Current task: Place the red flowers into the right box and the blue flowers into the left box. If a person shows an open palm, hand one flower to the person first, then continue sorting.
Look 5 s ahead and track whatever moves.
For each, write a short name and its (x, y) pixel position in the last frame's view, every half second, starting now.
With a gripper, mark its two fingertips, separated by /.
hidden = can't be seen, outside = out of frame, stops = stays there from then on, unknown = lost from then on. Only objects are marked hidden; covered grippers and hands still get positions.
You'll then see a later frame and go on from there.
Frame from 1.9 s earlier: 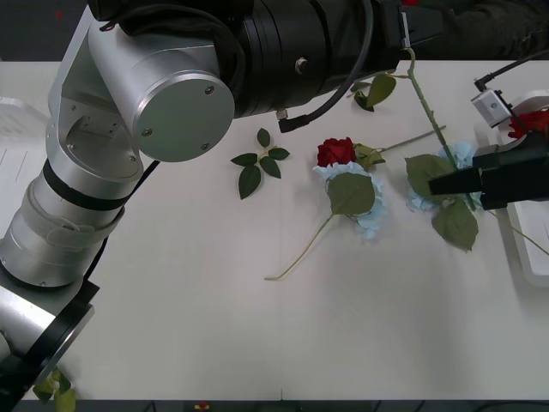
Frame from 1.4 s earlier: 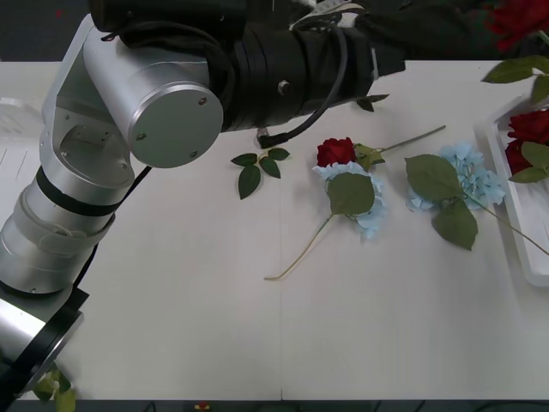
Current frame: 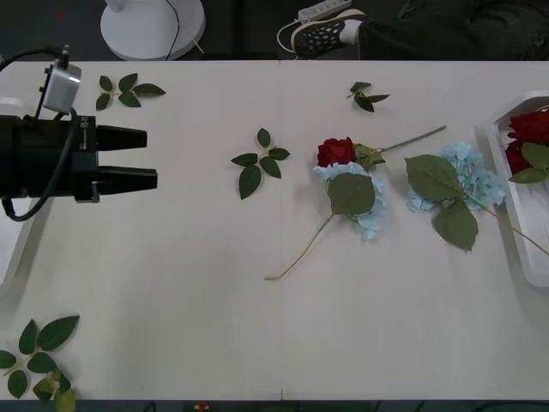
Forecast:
blue flower with straight stem: (463, 194) (463, 194) (463, 194) (463, 194) (463, 194) (463, 195) (460, 198) (464, 165) (469, 122) (423, 81) (356, 46)
left gripper: (147, 138)/(157, 179) (120, 143)/(114, 196) (116, 142)/(106, 199) stops
right gripper: outside outside outside outside (448, 187)/(499, 206) (426, 201)/(477, 217) (436, 212)/(466, 221) (451, 188)/(468, 195) (467, 155)/(473, 162) (408, 90)/(411, 96) (328, 33)/(329, 41)

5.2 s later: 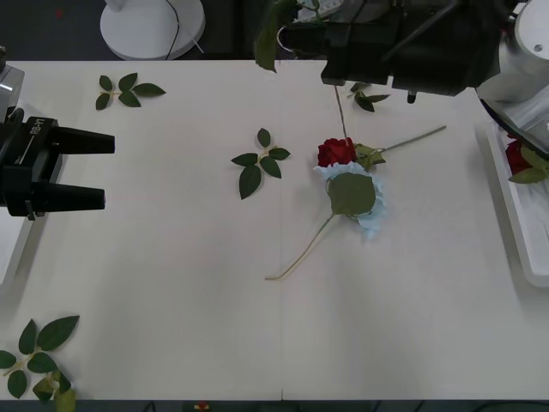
blue flower with straight stem: (309, 45) (224, 53) (180, 62) (178, 64) (178, 64) (178, 64) (178, 64) (181, 62) (182, 62) (120, 53) (79, 47)
left gripper: (114, 144)/(105, 199) (116, 152)/(106, 205) (131, 180)/(121, 218) (185, 191)/(181, 215) (227, 170)/(240, 189) (253, 153)/(273, 171) (262, 152)/(270, 160) (263, 150)/(267, 156) (262, 148)/(266, 154) (198, 120)/(202, 127) (155, 102)/(160, 109)
right gripper: (281, 33)/(282, 42) (208, 48)/(207, 57) (170, 63)/(169, 73) (168, 66)/(167, 76) (168, 66)/(167, 76) (168, 66)/(167, 76) (169, 65)/(168, 75) (170, 58)/(160, 78) (171, 47)/(149, 82) (203, 87)/(188, 105) (255, 138)/(269, 149)

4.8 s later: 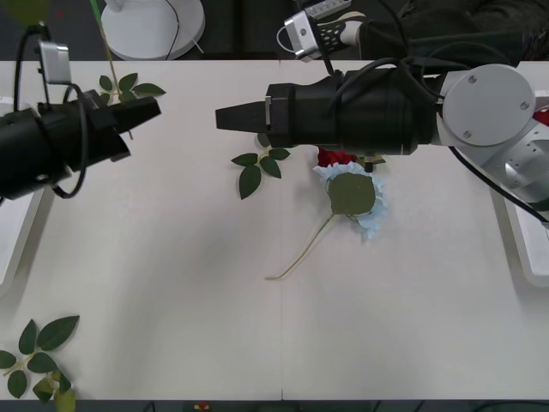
blue flower with straight stem: (79, 47) hidden hidden hidden (15, 141) stops
blue flower with bent stem: (337, 211) (337, 211) (337, 211) (337, 211) (337, 211) (337, 211) (337, 212) (337, 214) (343, 212) (356, 178) (332, 76)
left gripper: (155, 102)/(160, 109) outside outside outside outside outside outside (85, 185)/(119, 209) (118, 197)/(136, 231) (94, 196)/(94, 246) (72, 200)/(65, 248)
right gripper: (225, 115)/(216, 120) (289, 164)/(329, 183) (324, 177)/(375, 203) (312, 203)/(361, 227) (306, 215)/(346, 237) (304, 219)/(339, 241) (306, 222)/(338, 241) (309, 226)/(336, 241) (329, 228)/(336, 231) (354, 195)/(361, 198) (325, 99)/(328, 106)

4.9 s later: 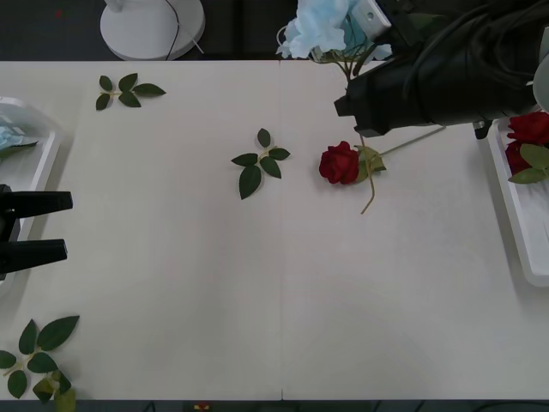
blue flower with bent stem: (341, 77) (268, 64) (194, 65) (174, 68) (177, 69) (179, 69) (181, 67) (182, 65) (172, 67) (172, 67) hidden
left gripper: (72, 200)/(66, 249) (68, 197)/(60, 243) (101, 206)/(91, 243) (157, 189)/(160, 215) (208, 167)/(225, 187) (236, 156)/(255, 173) (253, 154)/(265, 166) (269, 152)/(274, 159) (269, 152)/(274, 159) (269, 152)/(274, 159) outside
right gripper: (335, 104)/(338, 112) (257, 65)/(260, 74) (192, 71)/(196, 81) (175, 82)/(180, 92) (177, 85)/(182, 94) (179, 84)/(184, 93) (181, 81)/(186, 90) (182, 79)/(187, 88) (196, 71)/(172, 88) (201, 58)/(164, 94) (276, 73)/(250, 110)

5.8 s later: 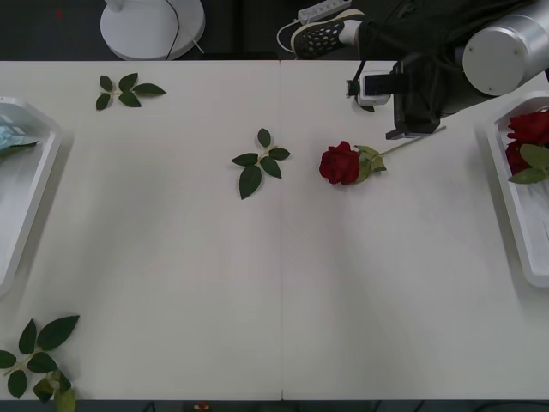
short-stemmed red rose: (371, 158) (371, 158) (371, 158) (371, 158) (371, 159) (373, 164) (365, 180) (376, 191) (377, 199) (379, 205) (379, 205)
left gripper: outside outside outside outside outside (43, 180)/(80, 206) (106, 204)/(131, 245) (101, 217)/(96, 286) (121, 219)/(108, 289) (123, 210)/(112, 278) (122, 209)/(111, 276)
right gripper: (396, 96)/(388, 136) (392, 115)/(389, 153) (387, 134)/(390, 171) (381, 142)/(386, 179) (377, 149)/(384, 181) (382, 169)/(384, 178) (377, 185)/(378, 193) (386, 188)/(387, 196) (385, 187)/(390, 222) (391, 170)/(403, 218) (387, 175)/(398, 219)

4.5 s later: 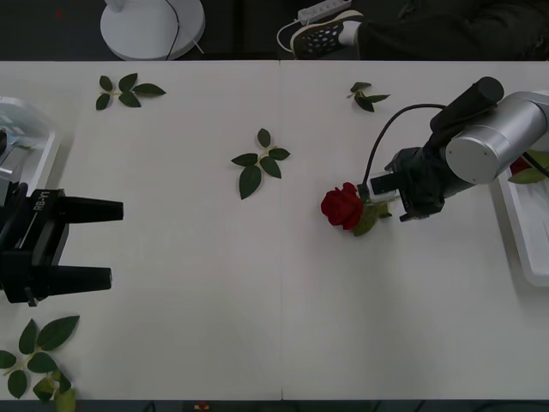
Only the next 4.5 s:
short-stemmed red rose: (379, 205) (379, 205) (379, 205) (379, 205) (379, 205) (381, 200) (367, 220) (453, 127) (539, 34) hidden
right gripper: (391, 170)/(403, 218) (387, 175)/(398, 219) (386, 179)/(396, 220) (388, 185)/(396, 219) (395, 201)/(398, 212) (395, 198)/(397, 206) (389, 215)/(390, 223) outside outside outside

